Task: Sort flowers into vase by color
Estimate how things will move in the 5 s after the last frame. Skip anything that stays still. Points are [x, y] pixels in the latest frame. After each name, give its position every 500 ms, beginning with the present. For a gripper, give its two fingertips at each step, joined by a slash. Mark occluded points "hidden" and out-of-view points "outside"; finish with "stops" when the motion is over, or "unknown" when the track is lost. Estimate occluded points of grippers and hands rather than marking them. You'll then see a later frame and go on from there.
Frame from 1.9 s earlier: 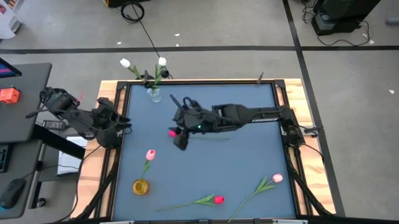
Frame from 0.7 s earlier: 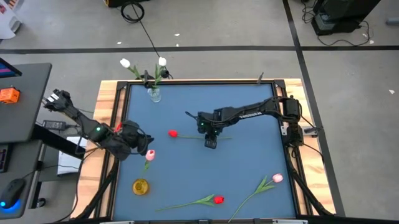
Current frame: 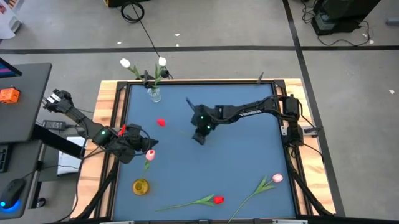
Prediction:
red tulip with bare stem: [181, 132] [161, 122] [161, 124] [163, 129] [164, 132] [164, 132] [162, 132] [163, 133] [163, 134] [158, 133] [158, 133]
robot's left gripper: [155, 140]/[158, 141] [157, 133]/[160, 135] [160, 124]/[163, 128] [162, 127]/[162, 127] [165, 136]/[165, 137] [166, 136]/[166, 136] [164, 134]/[164, 135] [164, 136]/[164, 136] [165, 137]/[165, 137] [157, 140]/[157, 143] [137, 134]/[137, 136]
robot's right gripper: [192, 140]/[193, 139] [172, 134]/[172, 133] [169, 138]/[168, 137] [169, 140]/[168, 139] [167, 135]/[164, 129] [160, 137]/[159, 131] [160, 134]/[159, 128] [159, 133]/[158, 127] [159, 132]/[159, 131] [155, 131]/[155, 131] [154, 137]/[154, 137]

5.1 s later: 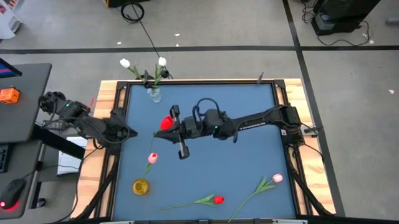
red tulip with bare stem: [158, 133] [143, 150] [141, 157] [138, 165] [138, 169] [138, 173] [140, 175] [143, 175] [147, 172] stops
amber glass vase: [141, 187] [141, 187] [140, 187] [140, 187] [136, 190] [131, 195] stops
short pink tulip: [148, 169] [148, 169] [144, 169] [140, 169] [138, 171] [136, 174] [136, 178] stops
robot's right gripper: [154, 135]/[154, 135] [140, 149]/[140, 149] [134, 162]/[134, 162] [135, 167]/[134, 167] [134, 167]/[133, 167] [136, 174]/[134, 169] [139, 176]/[135, 169] [142, 175]/[134, 164] [145, 150]/[140, 138] [151, 137]/[152, 128] [174, 137]/[178, 132]

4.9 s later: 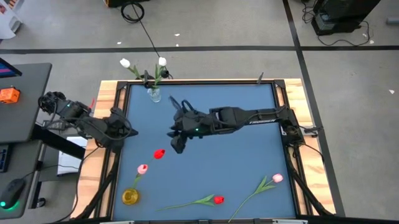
pale pink tulip with leaves: [257, 192] [257, 192] [257, 192] [257, 192] [256, 190] [251, 183] [249, 179] [247, 176] [240, 176] [234, 160] [210, 139]
robot's left gripper: [138, 133]/[138, 133] [140, 135]/[140, 136] [140, 133]/[141, 137] [139, 137]/[140, 140] [139, 138]/[140, 141] [139, 138]/[140, 141] [140, 137]/[141, 140] [141, 139]/[142, 142] [141, 139]/[141, 143] [141, 137]/[142, 141] [147, 132]/[147, 136]
robot's right gripper: [167, 134]/[171, 128] [213, 155]/[220, 151] [239, 184]/[247, 184] [250, 199]/[257, 199] [251, 199]/[258, 199] [246, 190]/[252, 190] [242, 188]/[248, 188] [240, 185]/[246, 185] [241, 182]/[242, 182] [236, 170]/[236, 170] [211, 147]/[211, 147]

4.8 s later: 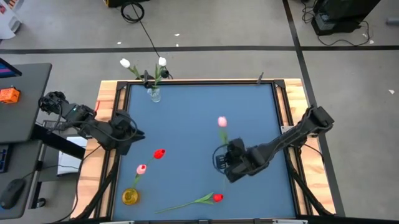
pale pink tulip with leaves: [224, 147] [190, 127] [178, 117] [173, 115] [169, 112] [164, 108] [160, 105] stops
robot's left gripper: [144, 133]/[145, 137] [151, 126]/[151, 134] [168, 127]/[168, 137] [174, 127]/[174, 133] [178, 124]/[178, 127] [173, 121]/[173, 121] [166, 115]/[166, 115] stops
robot's right gripper: [226, 155]/[226, 155] [188, 136]/[188, 136] [178, 126]/[178, 126] [174, 127]/[174, 127] [174, 124]/[174, 124] [185, 112]/[184, 107] [243, 104]/[242, 97] [256, 105]/[254, 96] [252, 105]/[250, 96] [244, 106]/[243, 98] [262, 109]/[261, 99]

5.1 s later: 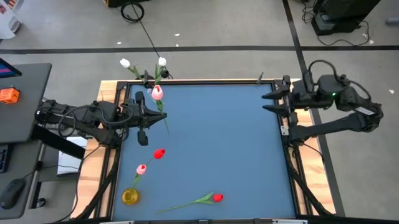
pale pink tulip with leaves: [161, 107] [160, 105] [110, 128] [85, 148] [97, 166] [99, 183] [101, 194] [104, 199] [119, 194] [136, 182] [139, 180]
robot's left gripper: [166, 115]/[166, 115] [165, 113]/[165, 113] [131, 133]/[131, 133] [101, 161]/[101, 161] [114, 172]/[114, 172] [117, 187]/[117, 188] [117, 196]/[116, 196] [120, 198]/[119, 198] [126, 193]/[122, 196] [128, 188]/[119, 195] [121, 177]/[112, 185]

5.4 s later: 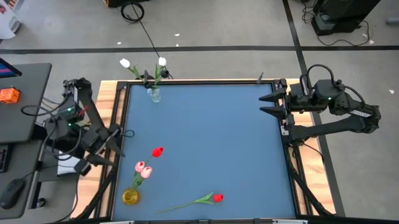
red tulip with leaves: [196, 202] [196, 202] [196, 202] [196, 202] [196, 202] [196, 202] [196, 202] [196, 202] [201, 188] [202, 174] [199, 167]
robot's left gripper: [125, 159]/[118, 167] [150, 140]/[148, 149] [166, 136]/[165, 145] [161, 136]/[159, 145] [153, 134]/[150, 143] [153, 138]/[151, 146] [153, 131]/[152, 140] [153, 131]/[152, 139] [153, 127]/[153, 136] [153, 126]/[153, 135] [157, 128]/[157, 137]
robot's right gripper: [259, 109]/[258, 100] [259, 108]/[258, 98] [257, 102]/[256, 93] [222, 108]/[223, 105] [198, 121]/[201, 122] [201, 154]/[206, 154] [196, 197]/[197, 190] [202, 205]/[201, 198] [205, 192]/[205, 190] [215, 178]/[215, 178] [198, 168]/[199, 168]

